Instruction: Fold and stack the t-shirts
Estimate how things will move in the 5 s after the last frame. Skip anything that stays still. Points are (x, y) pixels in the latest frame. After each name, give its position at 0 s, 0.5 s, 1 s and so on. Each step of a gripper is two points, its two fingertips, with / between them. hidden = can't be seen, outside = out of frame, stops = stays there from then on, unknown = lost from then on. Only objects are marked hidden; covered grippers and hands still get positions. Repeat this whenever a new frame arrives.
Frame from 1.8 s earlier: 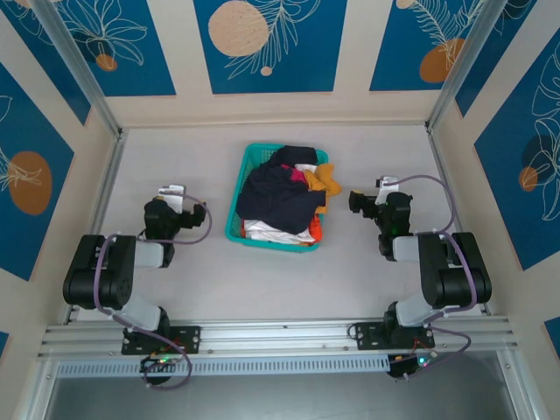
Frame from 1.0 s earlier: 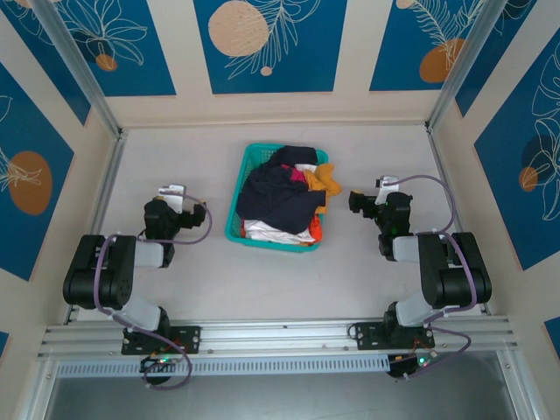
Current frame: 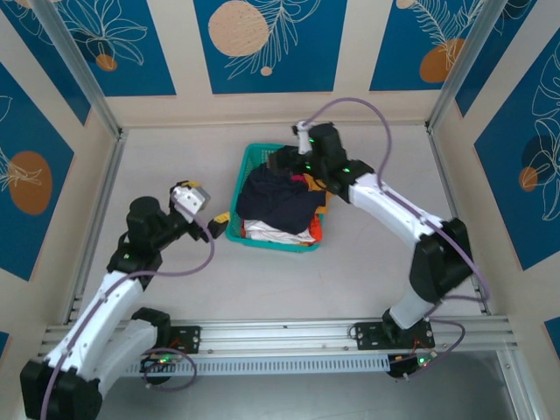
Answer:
teal laundry basket: (278, 198) (278, 198) (278, 198) (293, 194) (323, 190) (354, 180) (391, 167) (413, 157) (420, 155) stops
navy t-shirt: (279, 192) (279, 192) (279, 192) (293, 189) (322, 185) (353, 173) (390, 159) (411, 150) (419, 148) stops
pink t-shirt: (288, 186) hidden hidden (309, 179) (327, 177) (358, 166) (392, 152) hidden hidden hidden hidden
white t-shirt: (280, 225) (280, 225) (280, 225) (298, 221) (335, 216) (369, 204) (403, 187) (423, 177) (431, 175) stops
mustard yellow t-shirt: (322, 184) (322, 184) (323, 183) (333, 173) (354, 162) (386, 152) (417, 140) (438, 133) (449, 134) (454, 135) hidden
robot's left gripper: (203, 187)/(228, 212) (197, 212)/(221, 238) (196, 217)/(220, 242) (196, 217)/(220, 242) (200, 216)/(224, 240) (221, 210)/(239, 236) (261, 209)/(273, 239) (272, 206)/(283, 237) (275, 203)/(286, 233) (283, 199)/(294, 230) (294, 199)/(304, 230)
robot's right gripper: (273, 158)/(302, 151) (230, 184)/(253, 177) (234, 186)/(248, 184) (244, 187)/(250, 186) (278, 191)/(283, 190) (311, 181)/(314, 180) (344, 163)/(348, 162) (367, 151)/(370, 150) (381, 148)/(383, 147) (373, 136)/(391, 136) (414, 131)/(435, 138)

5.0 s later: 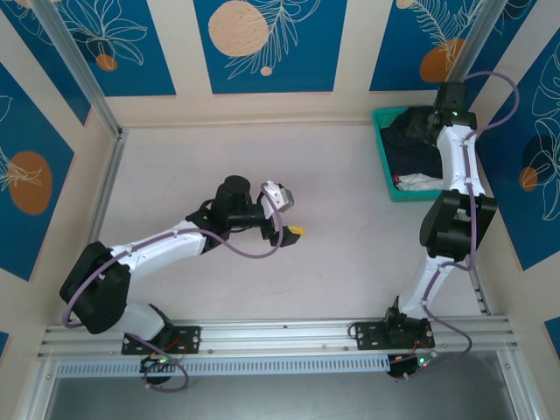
navy t-shirt: (423, 147) (423, 147) (421, 137) (417, 128) (414, 118) (383, 104) (309, 135) (308, 132) (283, 164) (255, 199) (255, 199)
robot's left gripper: (294, 199)/(304, 230) (295, 196)/(306, 226) (299, 190)/(310, 221) (299, 189)/(310, 219) (301, 190)/(312, 220) (301, 189)/(312, 219) (273, 190)/(291, 217) (241, 190)/(266, 207) (156, 183)/(186, 172) (163, 209)/(192, 196) (221, 189)/(252, 189)
robot's right gripper: (415, 131)/(436, 139) (418, 151)/(419, 152) (421, 118)/(422, 118) (427, 84)/(428, 84) (423, 63)/(424, 64) (404, 7)/(405, 8) (335, 33)/(336, 33) (309, 61)/(310, 61) (220, 149)/(220, 149) (232, 202)/(252, 195) (288, 193)/(308, 194)

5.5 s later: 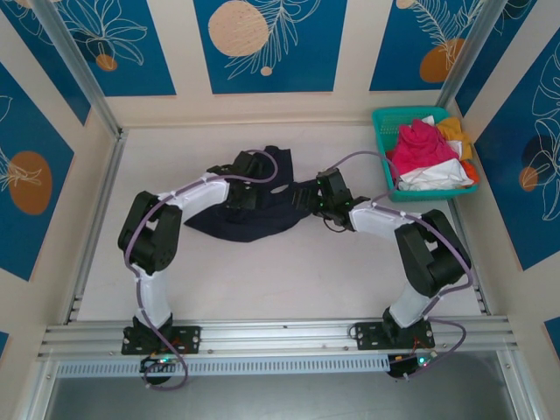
navy t-shirt: (255, 199) (270, 170) (286, 141) (284, 138) (277, 140) (272, 148) (271, 173) (270, 199) stops
robot's left gripper: (241, 203)/(248, 204) (232, 187)/(232, 187) (179, 103)/(179, 103) (158, 93)/(158, 93) (134, 67)/(134, 67) (155, 180)/(167, 174) (151, 225)/(180, 207) (193, 218)/(213, 211) (204, 228)/(216, 225) (194, 243)/(195, 243) (193, 231)/(201, 229)
robot's right gripper: (299, 199)/(319, 204) (313, 182)/(314, 182) (343, 99)/(344, 99) (351, 88)/(352, 88) (326, 51)/(327, 51) (312, 124)/(329, 128) (314, 168)/(339, 176) (313, 187)/(337, 196) stops

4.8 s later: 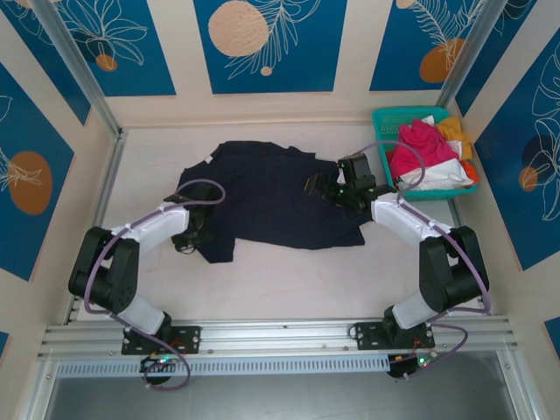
navy t-shirt: (270, 199) (270, 199) (265, 202) (255, 210) (247, 217) (242, 223) (247, 221) (256, 218) (264, 215) stops
robot's left gripper: (188, 244)/(192, 242) (206, 230)/(215, 228) (212, 232)/(219, 231) (201, 234)/(201, 234) (177, 255)/(177, 255) (177, 255)/(186, 250) (170, 262)/(184, 255) (168, 250)/(185, 240) (186, 256)/(196, 250) (192, 255)/(192, 255) (182, 262)/(182, 262)
robot's right gripper: (311, 187)/(334, 196) (311, 188)/(334, 198) (310, 188)/(334, 197) (310, 187)/(333, 197) (304, 189)/(327, 198) (277, 196)/(298, 203) (284, 192)/(304, 200) (309, 176)/(327, 188) stops

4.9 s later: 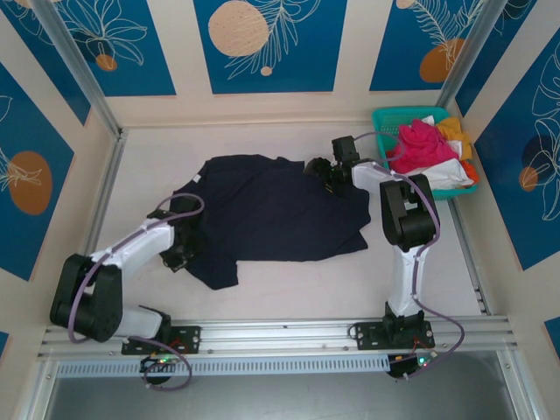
navy t-shirt: (264, 215) (262, 220) (261, 221) (261, 222) (260, 222) (260, 222) (260, 222) (260, 222) (260, 220) (259, 216) (264, 197)
robot's left gripper: (185, 261)/(185, 261) (161, 291)/(175, 277) (168, 279)/(183, 265) (176, 273)/(188, 262) (183, 264)/(183, 264) (184, 263)/(184, 263) (184, 262)/(184, 262) (185, 262)/(185, 262) (186, 261)/(186, 261) (174, 255)/(174, 255) (184, 213)/(184, 213)
robot's right gripper: (308, 173)/(326, 186) (307, 171)/(325, 184) (307, 171)/(325, 184) (307, 171)/(324, 184) (310, 176)/(328, 188) (333, 198)/(354, 212) (356, 243)/(370, 257) (354, 242)/(362, 251) (361, 241)/(362, 241) (380, 232)/(381, 232) (356, 184)/(357, 185)

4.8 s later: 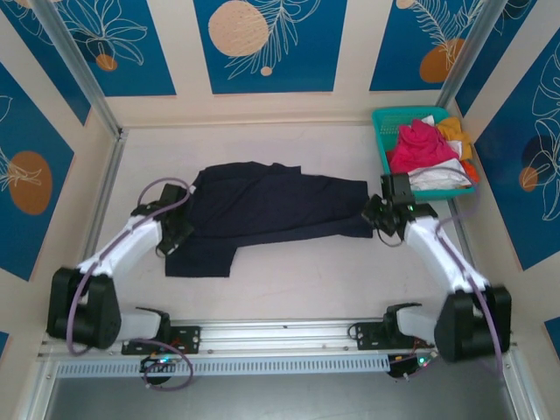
navy t-shirt: (259, 213) (271, 174) (264, 91) (247, 123) (255, 147) (260, 149) (239, 134) (226, 138) (239, 190) (237, 202) (239, 206)
robot's left gripper: (176, 240)/(176, 240) (189, 142)/(189, 142) (148, 42)/(148, 42) (125, 77)/(125, 77) (125, 77)/(125, 77) (161, 67)/(161, 67) (118, 2)/(118, 2) (142, 147)/(142, 147) (170, 243)/(170, 243) (164, 274)/(164, 274) (148, 267)/(168, 239)
robot's right gripper: (370, 214)/(371, 215) (340, 117)/(341, 117) (361, 11)/(362, 11) (371, 72)/(372, 72) (371, 58)/(372, 59) (340, 45)/(340, 45) outside (347, 132)/(348, 132) (343, 218)/(343, 218) (349, 238)/(350, 238) (336, 212)/(358, 222)

